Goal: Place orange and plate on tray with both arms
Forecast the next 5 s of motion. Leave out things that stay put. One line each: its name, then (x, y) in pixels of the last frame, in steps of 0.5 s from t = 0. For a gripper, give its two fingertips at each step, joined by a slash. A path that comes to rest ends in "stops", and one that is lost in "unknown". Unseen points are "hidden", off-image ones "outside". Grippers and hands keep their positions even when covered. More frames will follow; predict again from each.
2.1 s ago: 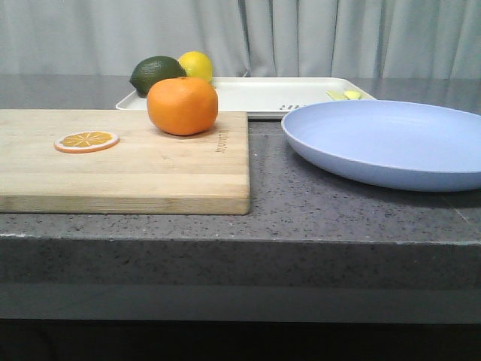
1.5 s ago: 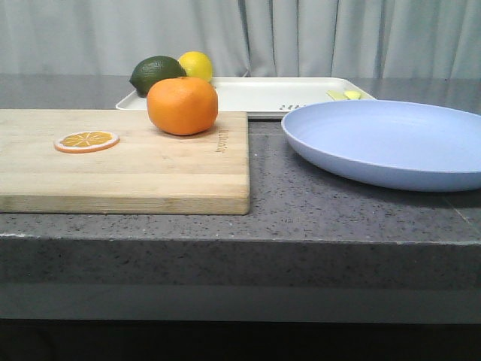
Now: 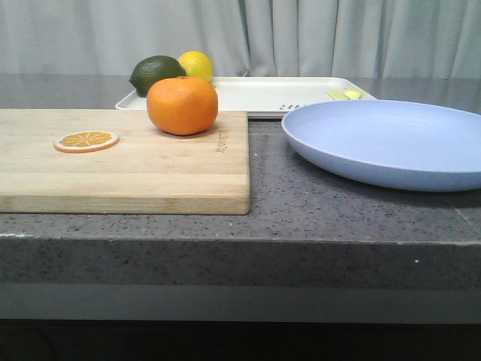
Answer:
orange: (183, 106) (183, 106) (183, 106) (183, 106) (183, 106) (186, 104) (232, 77) (337, 61) (396, 108) (396, 123) (397, 123)
left gripper: outside outside outside outside (152, 92)/(224, 104) (155, 110)/(229, 126) (200, 85)/(278, 100) (302, 69)/(387, 83) (360, 112)/(443, 132) (358, 126)/(441, 147) outside

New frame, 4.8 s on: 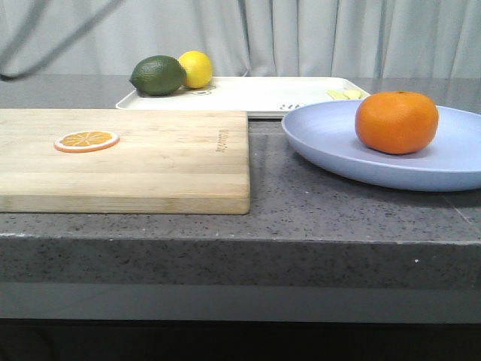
orange: (397, 123) (397, 123) (397, 123) (397, 123) (397, 123) (397, 123) (397, 123) (397, 123) (387, 117) (375, 109) (363, 102)
light blue plate: (397, 144) (397, 144) (397, 144) (397, 144) (397, 144) (397, 144) (397, 144) (397, 144) (389, 138) (378, 131) (368, 124)
right gripper: outside outside outside outside (415, 39)/(429, 48) (402, 63)/(415, 72) (470, 70)/(479, 80) (465, 110)/(476, 118) (464, 121)/(475, 130) (464, 125)/(475, 135) (464, 129)/(475, 140)

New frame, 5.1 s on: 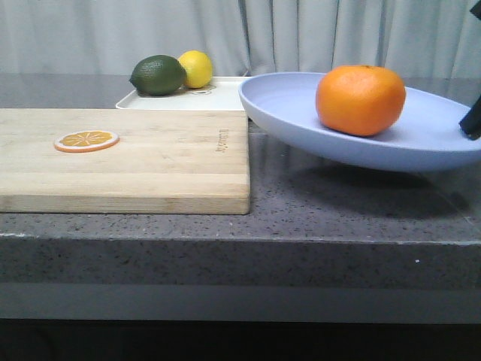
orange: (361, 100) (316, 34) (271, 51) (271, 74) (274, 79) (270, 85) stops
light blue plate: (365, 122) (315, 53) (258, 55) (263, 77) (268, 83) (268, 89) stops
right gripper: (464, 130)/(475, 141) (407, 62)/(417, 69) (329, 63)/(337, 70) (327, 82)/(335, 88) (331, 84)/(340, 91) (322, 85)/(351, 97) (332, 26)/(365, 40) outside outside outside outside

